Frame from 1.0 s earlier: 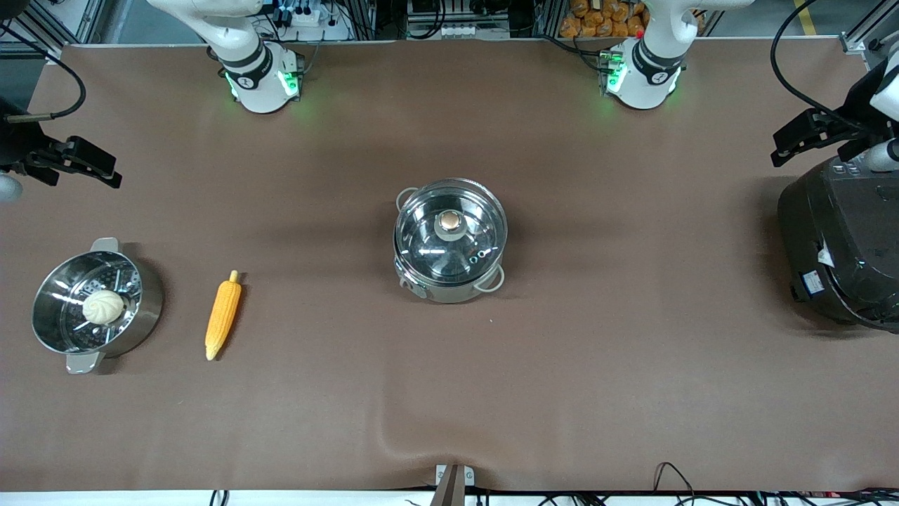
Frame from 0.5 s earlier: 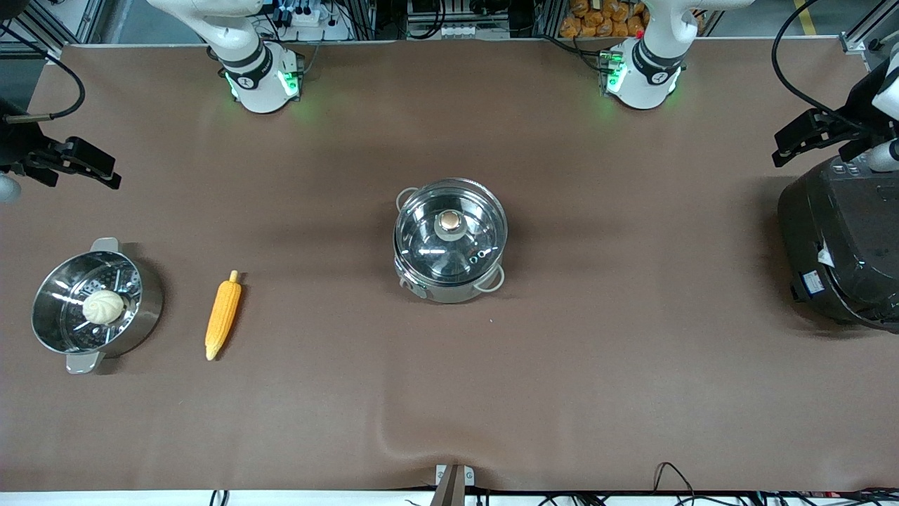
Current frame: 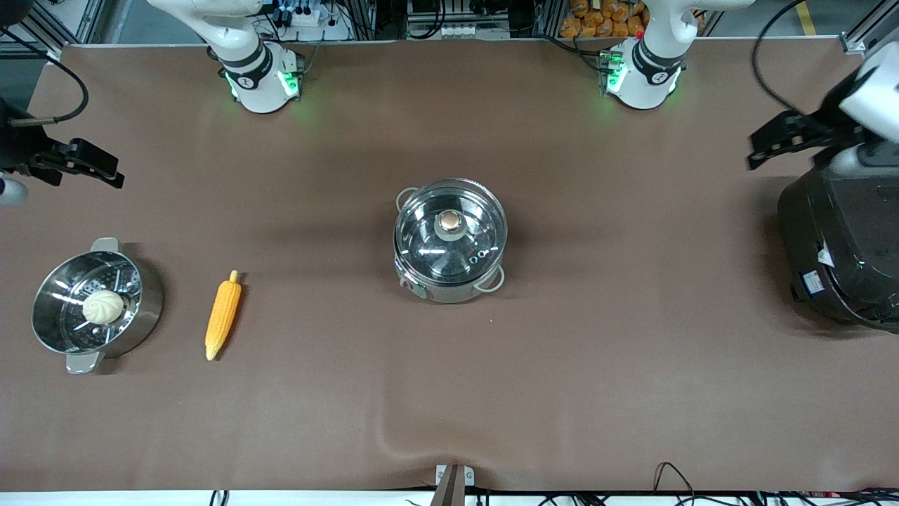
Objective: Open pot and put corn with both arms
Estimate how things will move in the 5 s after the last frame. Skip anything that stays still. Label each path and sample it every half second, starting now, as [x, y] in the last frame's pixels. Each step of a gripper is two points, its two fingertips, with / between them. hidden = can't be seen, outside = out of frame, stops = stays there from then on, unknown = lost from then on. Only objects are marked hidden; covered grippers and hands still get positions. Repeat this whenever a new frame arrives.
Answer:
yellow corn cob: [222, 315] [222, 315] [222, 315] [222, 315] [222, 315] [222, 315] [220, 315] [218, 315] [211, 310] [195, 293] [231, 272]
glass pot lid with knob: [449, 231] [449, 231] [449, 231] [449, 231] [449, 231] [449, 231] [449, 231] [449, 231] [449, 231] [457, 228] [536, 224]
robot's left gripper: [754, 165]/[813, 164] [622, 212]/[672, 205] [464, 227]/[502, 202] [443, 229]/[475, 200] [443, 231]/[473, 203] [443, 233]/[472, 206] [440, 234]/[467, 210] [441, 234]/[464, 214] [441, 233]/[461, 216] [442, 233]/[458, 219] [522, 212]/[544, 198]
robot's right gripper: [63, 181]/[120, 183] [90, 201]/[143, 202] [124, 250]/[172, 250] [164, 290]/[206, 290] [181, 304]/[220, 305] [187, 312]/[224, 312] [193, 322]/[230, 321] [204, 318]/[230, 317] [209, 317]/[226, 316] [198, 302]/[209, 300] [235, 282]/[239, 281]

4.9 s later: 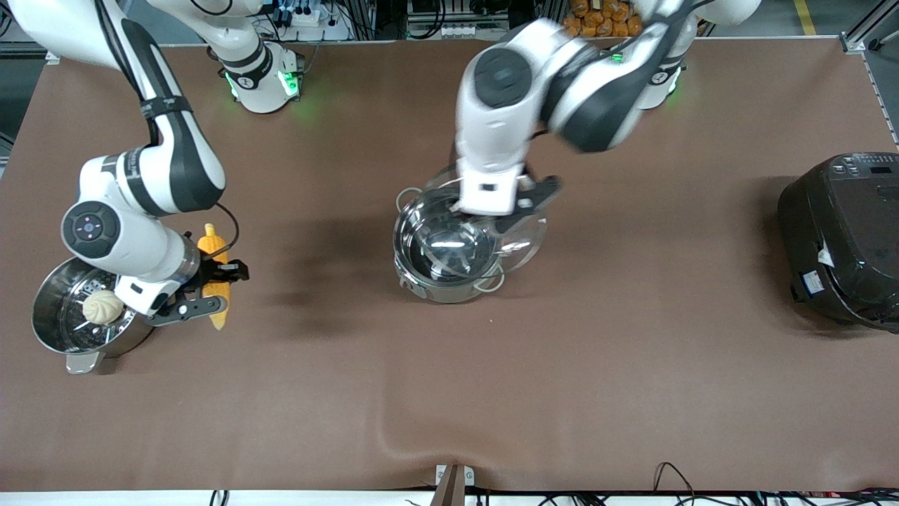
yellow corn cob: [215, 275] [272, 264] [394, 247] [435, 249] [443, 249] stops
glass pot lid with knob: [482, 219] [668, 236] [683, 257] [661, 265] [645, 268] [637, 268] stops
robot's left gripper: [470, 219]/[489, 204] [671, 236]/[696, 226] [683, 259]/[702, 252] [661, 263]/[680, 257] [640, 266]/[658, 261] [625, 279]/[658, 271] [670, 271]/[718, 264] [710, 225]/[768, 216] [741, 198]/[803, 186] [757, 182]/[820, 169] [775, 188]/[836, 173]
robot's right gripper: [223, 285]/[229, 283] [280, 274]/[284, 273] [391, 249]/[394, 247] [433, 259]/[436, 258] [440, 258]/[443, 256] [429, 262]/[454, 251] [417, 253]/[455, 242] [356, 260]/[403, 250] [223, 299]/[273, 285] [129, 260]/[184, 250] [48, 196]/[112, 192]

